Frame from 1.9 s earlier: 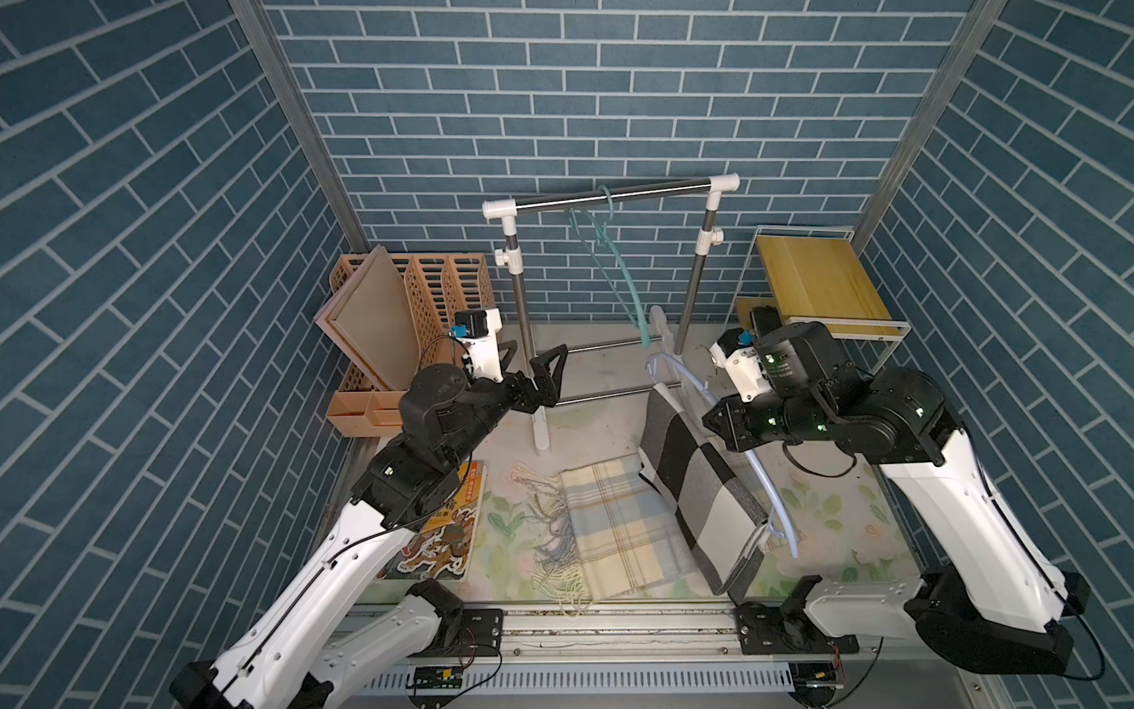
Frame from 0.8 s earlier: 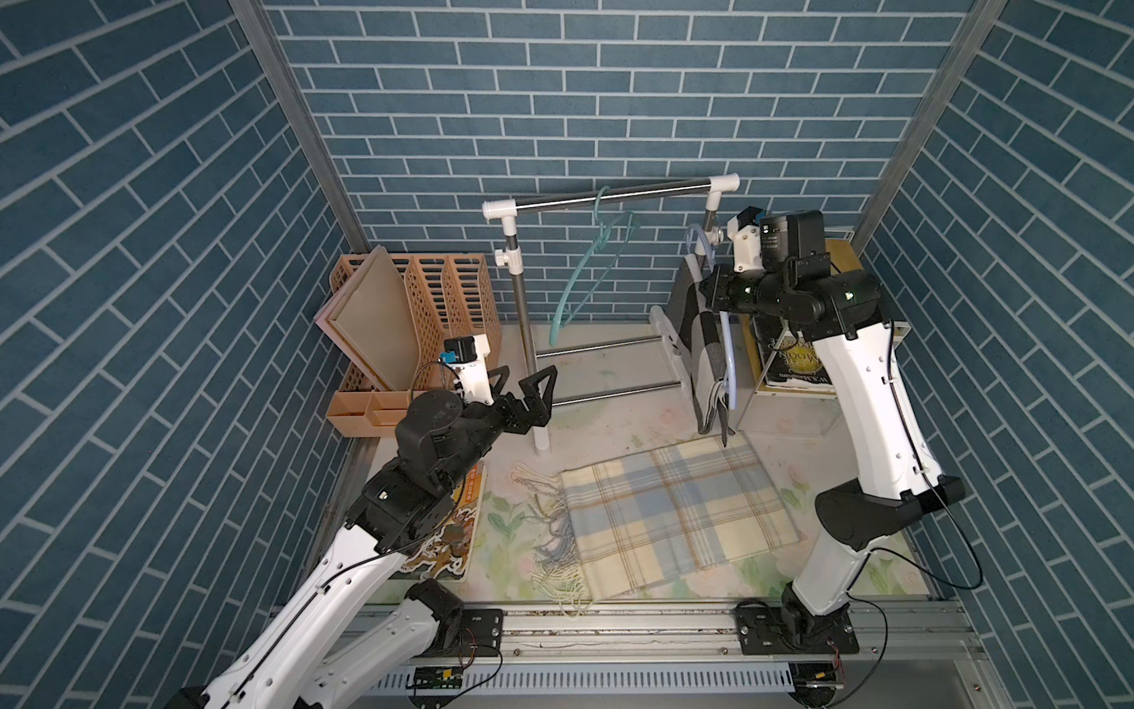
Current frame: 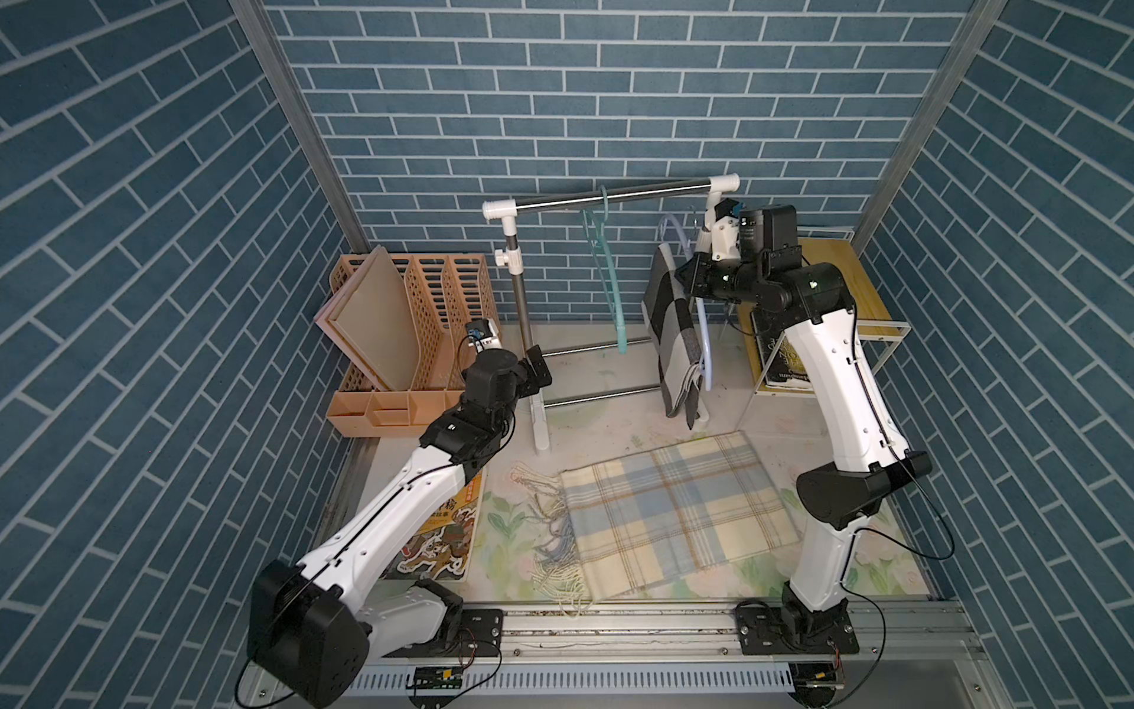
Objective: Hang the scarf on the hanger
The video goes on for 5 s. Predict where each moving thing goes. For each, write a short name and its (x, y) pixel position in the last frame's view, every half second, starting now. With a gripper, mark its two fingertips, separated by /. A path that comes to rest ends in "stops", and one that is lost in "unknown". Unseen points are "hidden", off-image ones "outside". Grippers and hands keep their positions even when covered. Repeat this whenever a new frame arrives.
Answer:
black and grey checked scarf: (673, 337) (679, 344) (685, 349) (689, 347) (694, 346) stops
light blue hanger: (693, 289) (699, 295) (705, 299) (712, 298) (718, 300) stops
robot's left gripper: (492, 362)/(539, 348) (497, 327)/(541, 322) (518, 311)/(526, 312) (540, 317)/(542, 317) (507, 337)/(553, 344) (563, 391)/(595, 413) (598, 396)/(614, 422) (604, 390)/(615, 413) (614, 421)/(615, 423) (606, 404)/(616, 429) (605, 384)/(616, 410)
robot's right gripper: (677, 272)/(681, 273) (682, 278)/(686, 279) (685, 280)/(689, 281) (694, 280)/(698, 281) (699, 282)/(703, 282) stops

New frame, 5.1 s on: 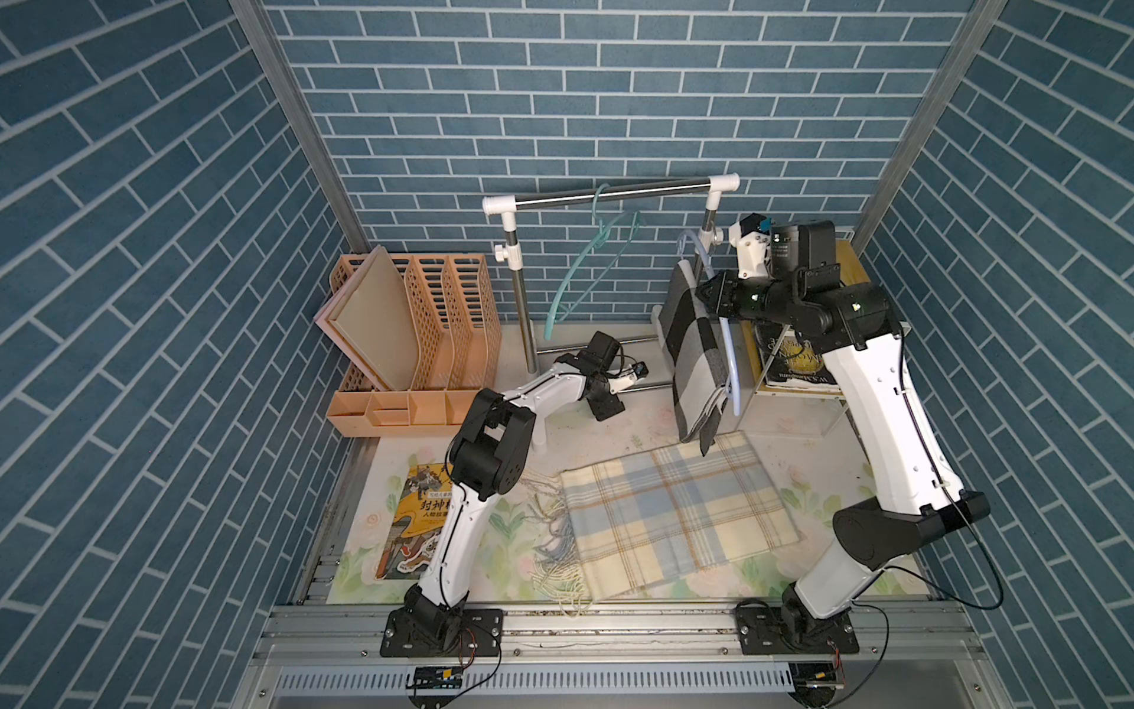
black and grey checked scarf: (695, 354) (695, 354) (695, 354) (679, 343) (677, 332) (680, 326) (676, 325) (671, 329) (667, 332) (654, 332) (658, 334)
light blue hanger: (718, 307) (718, 307) (718, 307) (705, 294) (699, 284) (697, 278) (692, 278) (688, 279) (680, 280) stops
teal hanger: (588, 264) (587, 262) (589, 280) (584, 294) (586, 299) (594, 299) (597, 295) (604, 288) stops
metal clothes rack: (611, 305) (611, 305) (610, 320) (605, 330) stops
robot's left gripper: (605, 384)/(617, 411) (607, 393)/(614, 409) (611, 409)/(613, 416) (605, 422)/(606, 429) stops
robot's right gripper: (698, 290)/(702, 291) (697, 291)/(702, 291) (697, 290)/(701, 291) (686, 275)/(690, 276) (677, 262)/(680, 263) (673, 252)/(676, 253) (668, 255)/(670, 257) (664, 246)/(665, 249) (656, 255)/(658, 257) (652, 249)/(660, 264) (671, 256)/(697, 279)

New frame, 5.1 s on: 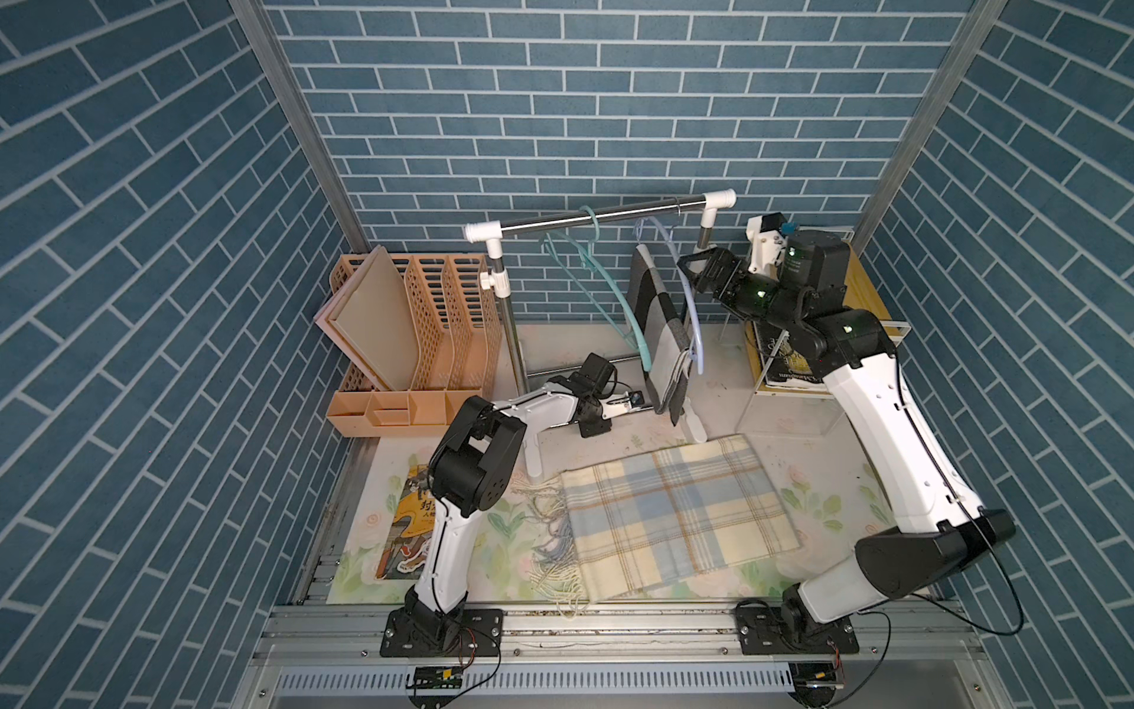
teal hanger: (601, 285) (608, 280) (595, 284) (598, 284) (603, 284) (603, 282) (602, 280) (607, 279) (610, 279) (619, 280) (634, 289)
robot's left gripper: (602, 414)/(603, 421) (598, 393)/(606, 427) (584, 403)/(599, 445) (556, 416)/(595, 451) (513, 452)/(558, 454) (518, 460)/(560, 456) (533, 481)/(573, 476) (536, 494)/(576, 487) (539, 496)/(579, 490) (539, 496)/(579, 490) (534, 475)/(576, 467)
robot's right gripper: (680, 262)/(709, 282) (728, 310)/(768, 324) (736, 346)/(778, 356) (721, 387)/(758, 393) (649, 385)/(686, 380) (607, 288)/(650, 287) (587, 293)/(626, 289) (598, 277)/(621, 274) (597, 276)/(606, 275) (596, 266)/(600, 266) (613, 283)/(617, 282)

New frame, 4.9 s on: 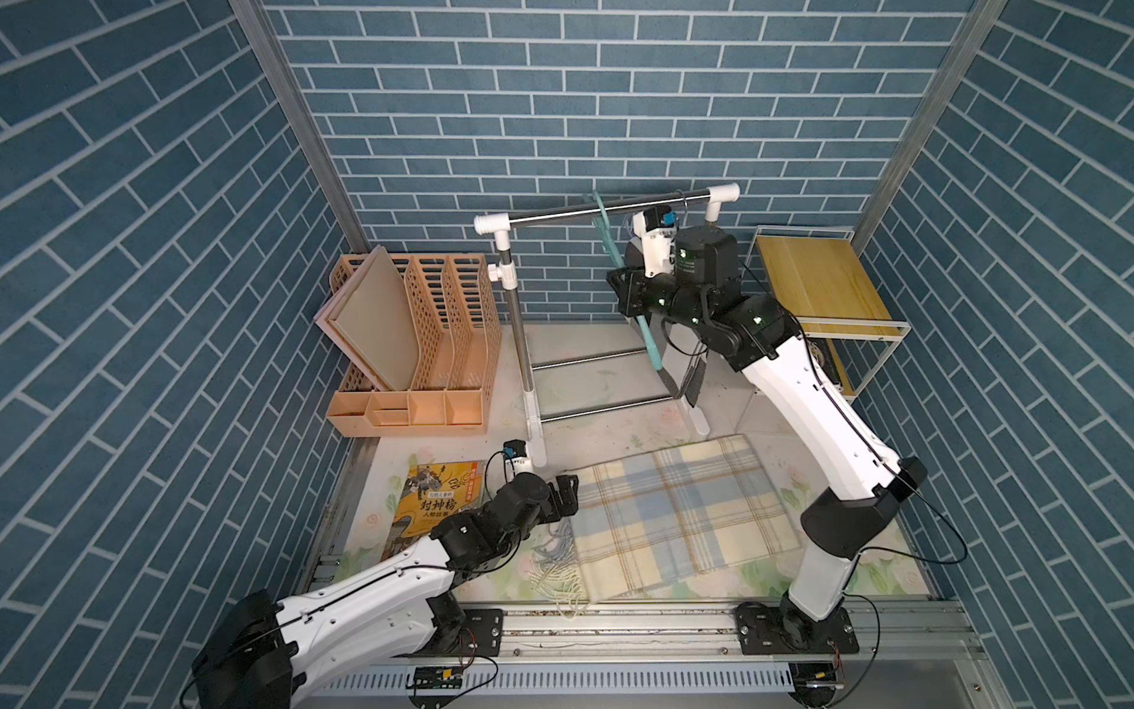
teal hanger: (627, 284) (663, 312) (682, 358) (684, 385) (683, 395) (683, 404) (684, 406) (683, 414) (686, 431) (677, 466) (670, 487)
beige and blue plaid scarf: (666, 516) (666, 516) (666, 516) (666, 516) (666, 516) (666, 516) (657, 515) (618, 510) (610, 507) stops
robot's left gripper: (536, 487)/(577, 480) (517, 463)/(557, 451) (529, 460)/(550, 455) (537, 431)/(553, 429) (520, 430)/(558, 420) (560, 531)/(601, 526) (576, 524)/(585, 522) (521, 502)/(523, 502) (499, 470)/(542, 455) (582, 471)/(627, 463) (630, 463)/(677, 461)
robot's right gripper: (606, 275)/(610, 275) (657, 318)/(661, 317) (682, 375)/(684, 373) (684, 403)/(686, 401) (686, 411)/(689, 409) (675, 417)/(678, 416) (680, 419)/(682, 417) (675, 428)/(678, 427) (680, 441)/(683, 440) (662, 482)/(665, 482) (661, 488)/(663, 488)

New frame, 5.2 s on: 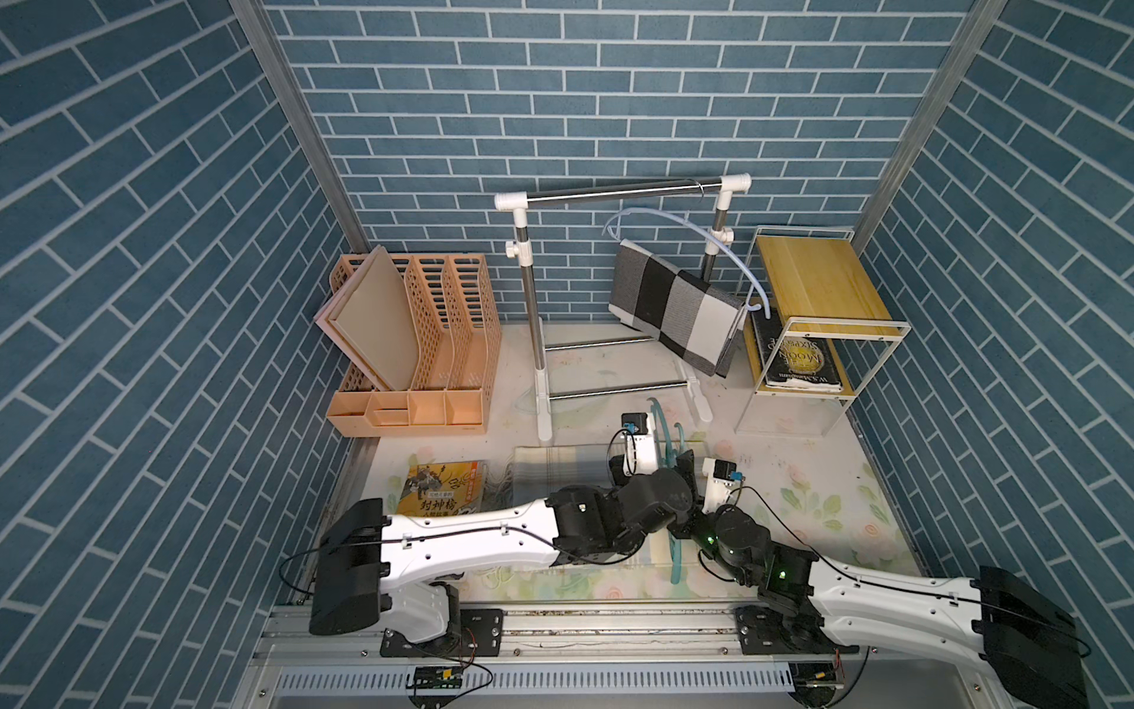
teal hanger: (668, 487) (667, 487) (668, 487) (649, 482) (615, 502) (612, 506) stops
beige and blue plaid scarf: (610, 507) (610, 507) (610, 507) (610, 507) (610, 507) (610, 507) (611, 504) (611, 502) (598, 503) (585, 504) (576, 505)
robot's left gripper: (646, 453)/(692, 454) (669, 444)/(703, 448) (675, 440)/(680, 441) (642, 434)/(647, 434) (602, 457)/(606, 457) (593, 465)/(597, 464) (592, 466)/(596, 465) (591, 466)/(595, 466) stops
robot's right gripper: (659, 488)/(662, 489) (657, 486)/(659, 487) (657, 486)/(659, 486) (642, 481)/(675, 480) (677, 456)/(709, 461) (709, 485)/(733, 497) (714, 492)/(716, 492) (703, 462)/(703, 462) (649, 472)/(650, 472) (610, 472)/(611, 472) (587, 469)/(587, 469)

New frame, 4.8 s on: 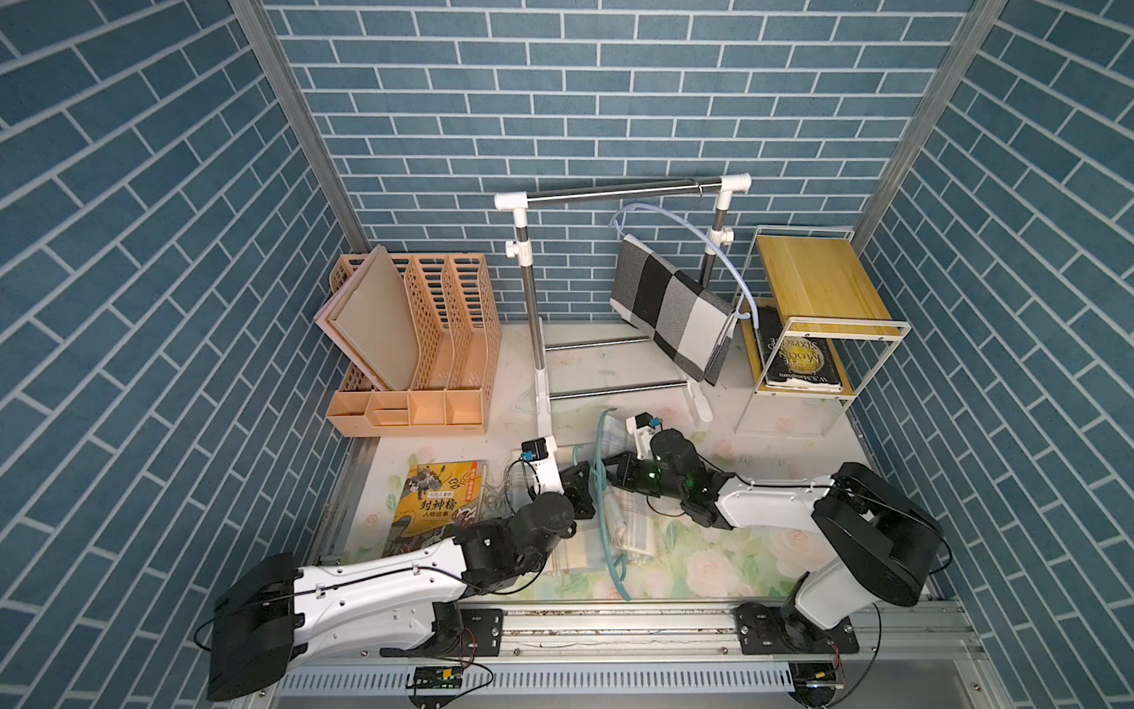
teal hanger: (610, 503) (598, 503) (586, 503) (582, 502) (590, 499) (600, 501) (609, 504) (615, 504) (620, 502) (626, 500) (632, 497)
robot's left gripper: (585, 465)/(588, 465) (580, 464)/(584, 463) (562, 468)/(565, 468) (557, 468)/(561, 467) (567, 462)/(570, 462) (582, 464)/(586, 463) (602, 456)/(605, 456) (604, 457)/(608, 457) (599, 460)/(619, 458) (566, 459)/(608, 452) (576, 486)/(607, 477)
robot's right gripper: (596, 467)/(596, 467) (578, 475)/(578, 475) (560, 480)/(561, 480) (562, 481)/(576, 484) (582, 480)/(599, 484) (596, 472)/(615, 473) (602, 496)/(622, 491) (596, 494)/(615, 490) (612, 489)/(616, 488) (624, 486)/(628, 486) (624, 485)/(627, 485)

